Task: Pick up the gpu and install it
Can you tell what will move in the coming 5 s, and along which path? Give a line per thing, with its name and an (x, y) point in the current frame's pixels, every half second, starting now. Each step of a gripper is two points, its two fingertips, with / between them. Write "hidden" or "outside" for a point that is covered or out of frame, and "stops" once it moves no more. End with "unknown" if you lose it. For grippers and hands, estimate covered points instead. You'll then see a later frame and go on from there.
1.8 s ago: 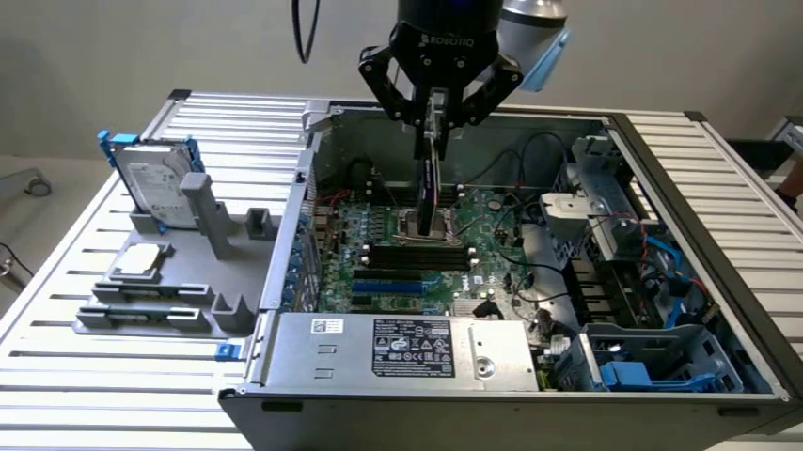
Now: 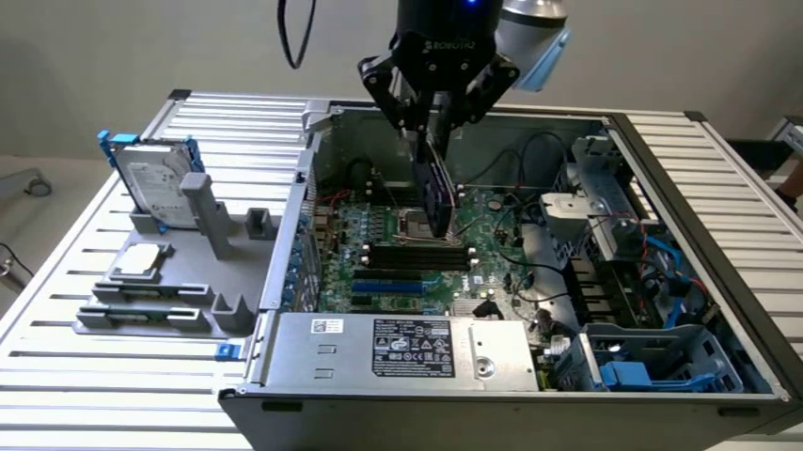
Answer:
gripper: (433, 154)/(418, 156) (433, 155)/(418, 158) (432, 155)/(418, 159) (432, 148)/(418, 153) (432, 149)/(419, 154) (432, 151)/(420, 157) (433, 154)/(422, 161) (433, 158)/(423, 166) (431, 163)/(423, 171) (430, 168)/(423, 176) (429, 172)/(423, 181)

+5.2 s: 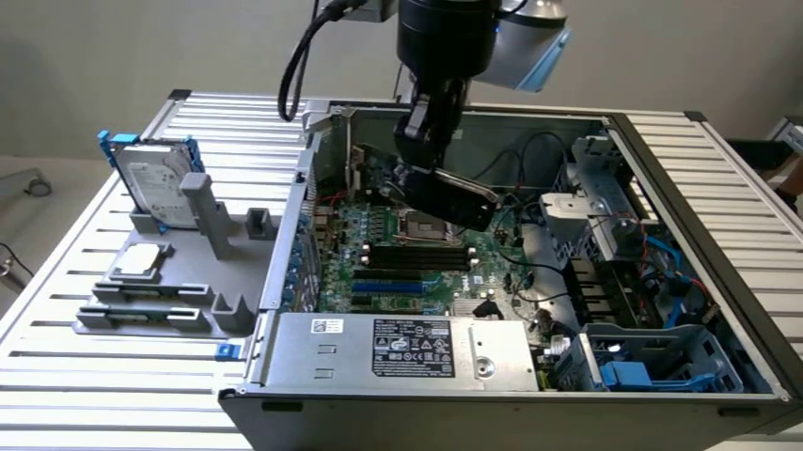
graphics card: (422, 185) (420, 190) (419, 195) (417, 200) (414, 205) (409, 210) (405, 215) (402, 220) (399, 226) (396, 233) (394, 240)
gripper: (428, 174)/(423, 183) (427, 178)/(423, 188) (426, 182)/(424, 192) (424, 185)/(423, 195) (423, 190)/(423, 200) (416, 196)/(416, 206) (410, 202)/(411, 212) (407, 206)/(408, 217) (405, 213)/(405, 224) (403, 221)/(403, 232) (400, 229)/(400, 240)

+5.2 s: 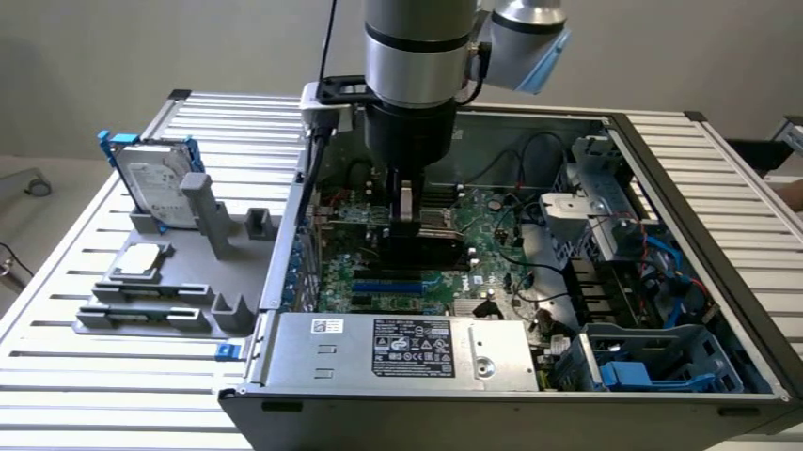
graphics card: (393, 243) (390, 248) (387, 254) (385, 257) (384, 259) (384, 261) stops
gripper: (398, 231)/(399, 242) (396, 237)/(397, 248) (394, 242)/(395, 253) (394, 245)/(395, 256) (393, 247)/(394, 258) (392, 250)/(392, 261) (391, 252)/(392, 263) stops

